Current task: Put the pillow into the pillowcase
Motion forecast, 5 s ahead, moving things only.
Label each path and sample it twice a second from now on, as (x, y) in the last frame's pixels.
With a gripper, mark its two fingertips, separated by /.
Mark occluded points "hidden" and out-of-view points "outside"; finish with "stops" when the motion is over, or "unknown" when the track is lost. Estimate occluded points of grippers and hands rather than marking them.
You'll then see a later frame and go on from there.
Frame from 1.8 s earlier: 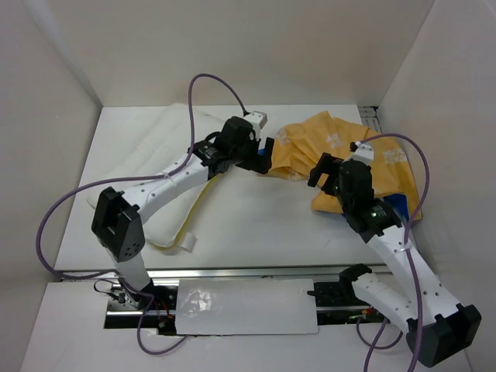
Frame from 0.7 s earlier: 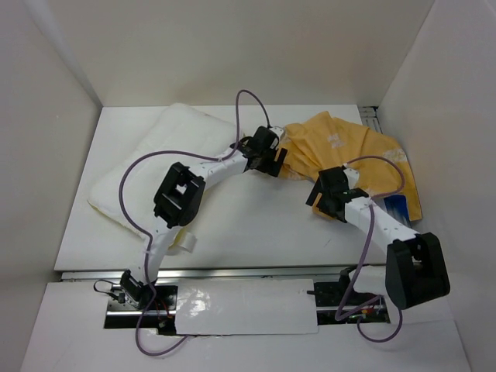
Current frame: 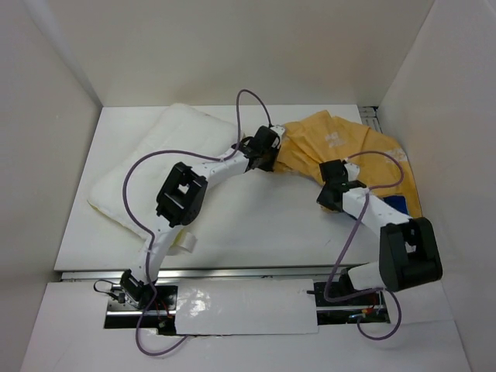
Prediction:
orange and blue pillowcase: (350, 162) (336, 151) (293, 170) (281, 177) (281, 177) (285, 156) (295, 114) (302, 136) (286, 198) (287, 207) (290, 207)
robot's left gripper: (272, 166)/(272, 166) (265, 79)/(265, 79) (195, 120)/(218, 119) (181, 132)/(204, 128) (190, 131)/(210, 127) (211, 128)/(211, 128) (164, 81)/(164, 81) (153, 88)/(153, 88) (210, 143)/(233, 144) (180, 130)/(204, 126) (158, 194)/(179, 183)
robot's right gripper: (326, 203)/(326, 203) (389, 137)/(389, 137) (290, 208)/(306, 208) (307, 162)/(333, 168) (313, 149)/(337, 154) (314, 150)/(314, 150) (412, 77)/(412, 77) (473, 61)/(473, 61) (364, 122)/(365, 122) (339, 125)/(363, 127) (252, 172)/(275, 166)

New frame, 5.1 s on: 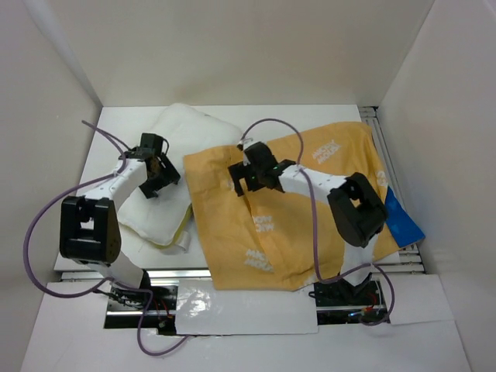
white pillow with yellow trim: (164, 174) (131, 178) (132, 180) (133, 180) (132, 178) (126, 178) (127, 178) (128, 190) (130, 199) (134, 207) (132, 209)
orange and blue pillowcase: (291, 207) (290, 208) (293, 205) (294, 205) (294, 205) (293, 204) (291, 203) (291, 198) (291, 198) (291, 198) (290, 195)
robot's left gripper: (156, 195)/(174, 183) (118, 203)/(131, 186) (138, 165)/(161, 153) (187, 139)/(209, 140) (191, 152)/(192, 152) (178, 133)/(178, 133) (171, 132)/(171, 132) (173, 143)/(173, 143) (176, 159)/(176, 159) (187, 183)/(187, 183) (182, 184)/(182, 184)
robot's right gripper: (237, 190)/(258, 181) (237, 193)/(260, 187) (250, 184)/(273, 181) (256, 166)/(281, 163) (255, 179)/(278, 175) (251, 195)/(267, 189) (242, 173)/(242, 173) (232, 143)/(234, 143) (243, 163)/(265, 157) (242, 210)/(262, 200) (242, 193)/(242, 193)

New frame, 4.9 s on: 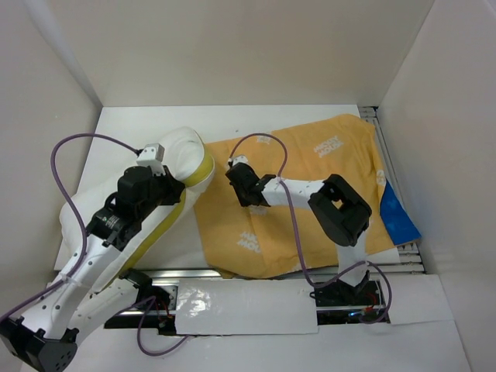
white pillow with yellow trim: (133, 209) (130, 208) (131, 208) (132, 208) (145, 211) (150, 209) (155, 207) (167, 211) stops
orange and blue pillowcase: (291, 198) (282, 181) (282, 182) (283, 183) (284, 182) (284, 184) (286, 186) (290, 190) (292, 193) stops
robot's left gripper: (183, 184)/(183, 184) (180, 181)/(180, 181) (183, 179)/(183, 179) (184, 178)/(184, 178) (206, 188)/(206, 188) (215, 192)/(215, 192) (222, 194)/(222, 194) (226, 205)/(247, 216) (191, 181)/(218, 182) (207, 164)/(230, 165) (220, 167)/(237, 168)
robot's right gripper: (246, 198)/(247, 198) (232, 170)/(232, 170) (228, 177)/(241, 172) (242, 180)/(242, 180) (244, 167)/(244, 167) (241, 167)/(241, 167) (242, 174)/(242, 174) (239, 180)/(239, 180) (242, 203)/(261, 195) (251, 151)/(274, 145) (259, 150)/(280, 146)

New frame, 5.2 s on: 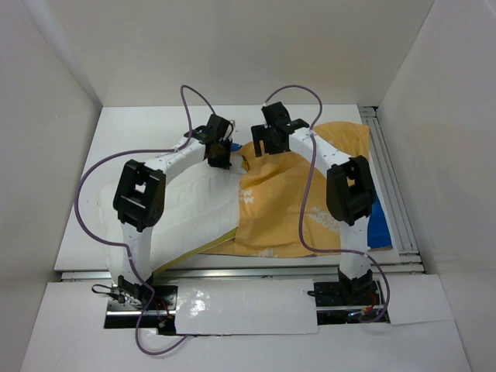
white pillow with yellow trim: (170, 211) (170, 211) (170, 211) (171, 214) (171, 221) (171, 221) (170, 222) (174, 221) (178, 221) (184, 225) (183, 213)
orange and blue pillowcase: (296, 195) (296, 195) (296, 195) (298, 197) (300, 202) (300, 202) (300, 202) (301, 201) (302, 200) (288, 186) (284, 188)
robot's left gripper: (229, 169)/(229, 169) (229, 169)/(229, 169) (228, 169)/(228, 169) (227, 173)/(227, 173) (230, 182)/(230, 182) (228, 181)/(228, 181) (227, 183)/(227, 183) (225, 180)/(225, 180) (231, 184)/(231, 184) (241, 194)/(241, 194) (230, 166)/(230, 166)
robot's right gripper: (258, 155)/(279, 151) (249, 154)/(267, 140) (243, 155)/(252, 144) (240, 137)/(240, 137) (236, 127)/(238, 125) (236, 182)/(254, 171) (238, 189)/(259, 179) (273, 200)/(278, 198) (257, 166)/(257, 166) (247, 143)/(247, 143) (252, 166)/(252, 166)

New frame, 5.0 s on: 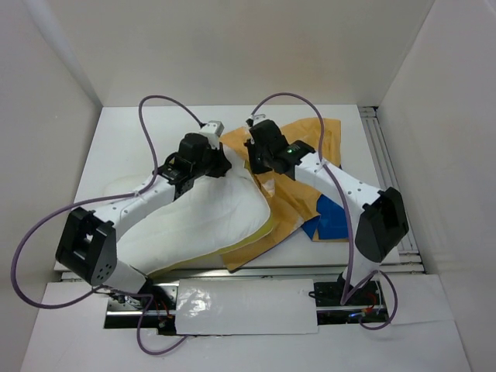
white pillow with yellow trim: (183, 212) (184, 209) (184, 207) (184, 207) (184, 207) (183, 208) (184, 211) (187, 214) (193, 215) stops
orange and blue pillowcase: (284, 188) (275, 183) (275, 181) (275, 181) (275, 181) (276, 181) (277, 181) (279, 181) (281, 185) stops
robot's left gripper: (230, 164)/(230, 164) (222, 149)/(222, 149) (217, 157)/(238, 158) (237, 194)/(256, 209) (231, 200)/(249, 213) (237, 201)/(237, 201) (243, 197)/(243, 197) (249, 198)/(249, 198) (245, 201)/(263, 212) (184, 175)/(209, 169) (201, 160)/(220, 166)
robot's right gripper: (251, 167)/(252, 167) (250, 178)/(258, 175) (253, 185)/(271, 178) (267, 189)/(286, 183) (265, 184)/(270, 182) (267, 181)/(267, 181) (259, 177)/(259, 177) (256, 173)/(256, 173) (262, 188)/(264, 188) (264, 171)/(284, 166) (241, 145)/(259, 137)

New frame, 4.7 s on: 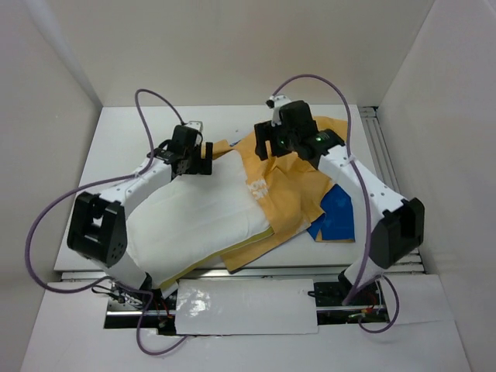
white pillow with yellow trim: (193, 215) (193, 215) (193, 215) (193, 215) (195, 216) (194, 213) (195, 209) (197, 207) (197, 208) (195, 207) (192, 204)
orange and blue pillowcase: (281, 185) (281, 185) (281, 185) (281, 185) (280, 184) (274, 177) (272, 174) (271, 176) (267, 177) (265, 175) (261, 171)
robot's left gripper: (185, 167)/(208, 168) (213, 165)/(221, 169) (217, 169)/(217, 169) (217, 170)/(217, 170) (218, 168)/(218, 168) (216, 152)/(216, 152) (224, 149)/(224, 149) (213, 147)/(235, 152) (194, 173)/(217, 175) (224, 223)/(245, 239) (218, 223)/(230, 230)
robot's right gripper: (256, 152)/(276, 145) (234, 148)/(250, 139) (228, 156)/(242, 148) (226, 157)/(233, 152) (224, 149)/(224, 149) (203, 133)/(203, 133) (191, 134)/(191, 134) (195, 142)/(212, 142) (240, 142)/(262, 145) (264, 194)/(286, 195) (253, 186)/(275, 185)

